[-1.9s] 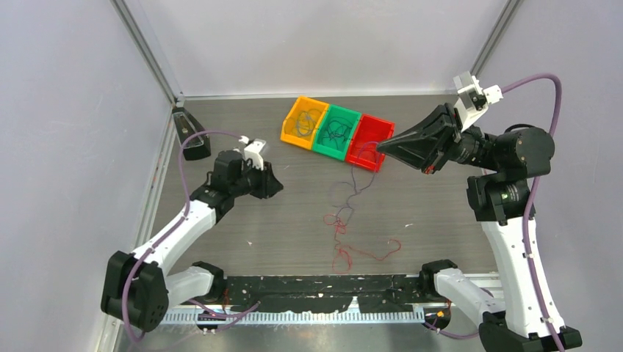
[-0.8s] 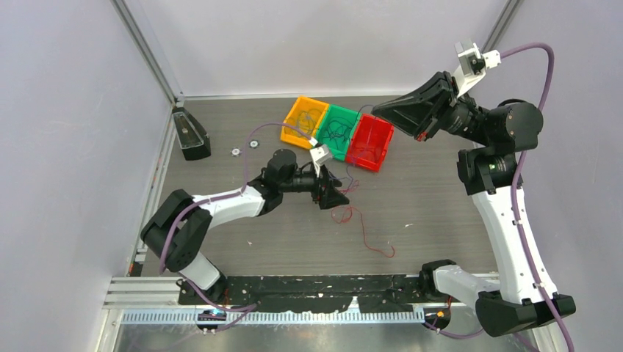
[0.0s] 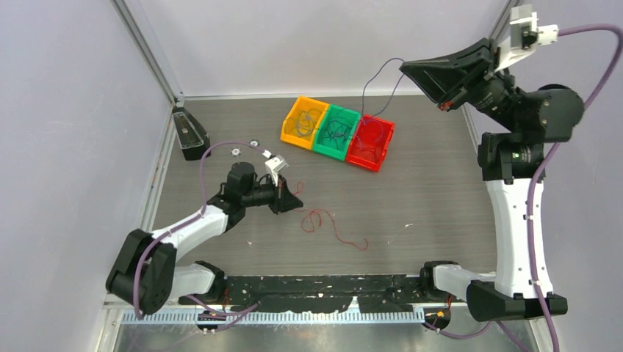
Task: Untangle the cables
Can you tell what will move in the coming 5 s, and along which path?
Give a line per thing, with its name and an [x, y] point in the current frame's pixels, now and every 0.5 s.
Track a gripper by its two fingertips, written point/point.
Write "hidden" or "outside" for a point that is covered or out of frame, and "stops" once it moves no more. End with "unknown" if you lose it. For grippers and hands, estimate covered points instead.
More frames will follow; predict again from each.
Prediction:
red cable: [324, 222] [320, 225] [320, 225] [320, 225] [320, 225] [320, 225] [320, 225] [320, 225] [320, 225] [317, 225] [314, 212]
dark purple cable: [375, 103] [356, 99] [341, 113] [340, 123] [338, 131] stops
robot's left gripper: [302, 202]/[303, 203] [297, 208]/[297, 209] [294, 208]/[294, 208] [292, 208]/[292, 208] [290, 207]/[290, 208] [289, 207]/[289, 208] [289, 207]/[289, 208] [289, 208]/[289, 208] [289, 208]/[289, 208] [288, 209]/[288, 209] [302, 186]/[302, 187]
robot's right gripper: [403, 63]/[403, 62] [374, 67]/[375, 67] [353, 80]/[353, 80] [357, 91]/[357, 91] [352, 119]/[352, 119] [342, 126]/[342, 125] [332, 134]/[332, 133] [332, 147]/[332, 147] [328, 138]/[334, 130] [335, 128]/[349, 110] [341, 182]/[351, 166]

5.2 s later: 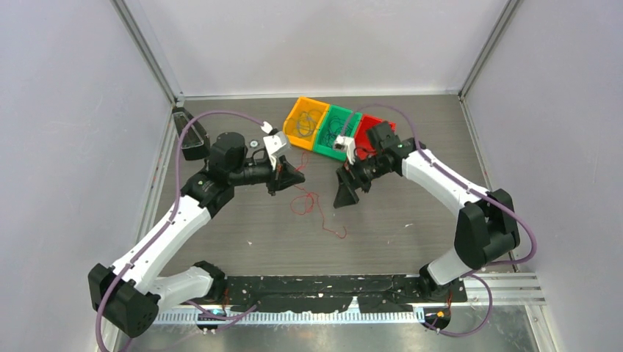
red cable: [312, 201] [306, 187] [299, 171] [297, 161] [310, 175] [314, 178] [313, 183] [313, 183] [342, 148] [346, 145] [316, 186]
robot's left gripper: [305, 177]/[305, 178] [303, 168]/[303, 169] [252, 141]/[253, 141] [239, 159]/[240, 160] [304, 173]/[304, 173] [309, 165]/[309, 165] [310, 164]/[311, 164] [310, 163]/[311, 163] [274, 154]/[284, 146] [278, 152]/[293, 184] [322, 175]/[323, 210]
robot's right gripper: [335, 205]/[343, 191] [310, 211]/[317, 203] [343, 193]/[343, 193] [378, 147]/[379, 147] [325, 171]/[325, 171] [314, 179]/[315, 177] [306, 185]/[308, 179] [303, 182]/[304, 179] [325, 157]/[325, 156] [341, 131]/[341, 131] [312, 178]/[312, 177]

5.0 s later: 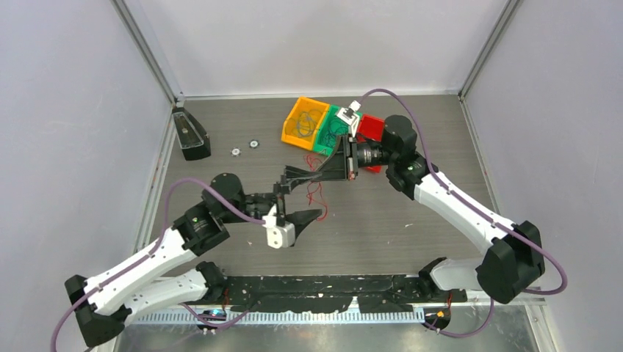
red cable: [316, 186] [317, 187] [314, 182] [311, 185] [310, 196] [311, 207] [322, 216] [323, 216] [322, 216] [321, 217] [322, 210]
robot's left gripper: [321, 175]/[322, 210] [329, 168]/[331, 196] [318, 160]/[324, 188] [321, 171]/[322, 178] [315, 193]/[315, 195] [316, 205]/[316, 207] [331, 216]/[331, 217] stops
robot's right gripper: [312, 177]/[312, 177] [311, 182]/[311, 181] [311, 185]/[311, 185] [312, 191]/[312, 190] [321, 196]/[321, 195] [331, 195]/[331, 193] [342, 206]/[342, 204] [341, 221]/[338, 198] [333, 220]/[331, 199] [330, 213]/[329, 200] [330, 203]/[330, 201]

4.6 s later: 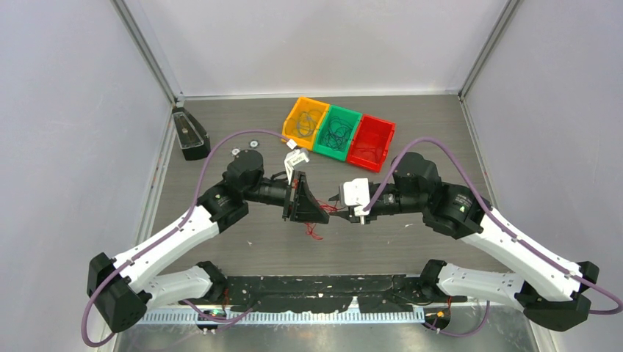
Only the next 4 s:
red cable: [321, 217] [323, 209] [336, 178] [359, 146] [367, 148] stops
robot's left gripper: [329, 218]/[329, 219] [327, 212]/[327, 218] [275, 157]/[288, 176] [267, 166]/[283, 186] [264, 165]/[281, 184] [263, 165]/[281, 184] [261, 166]/[280, 183] [241, 158]/[267, 169] [213, 196]/[242, 205]
robot's right gripper: [330, 212]/[329, 200] [331, 201]/[331, 200] [352, 167]/[353, 166] [372, 127]/[373, 126] [379, 132]/[379, 131] [371, 148]/[372, 147] [370, 148]/[375, 140] [369, 133]/[388, 112] [408, 167]/[436, 153]

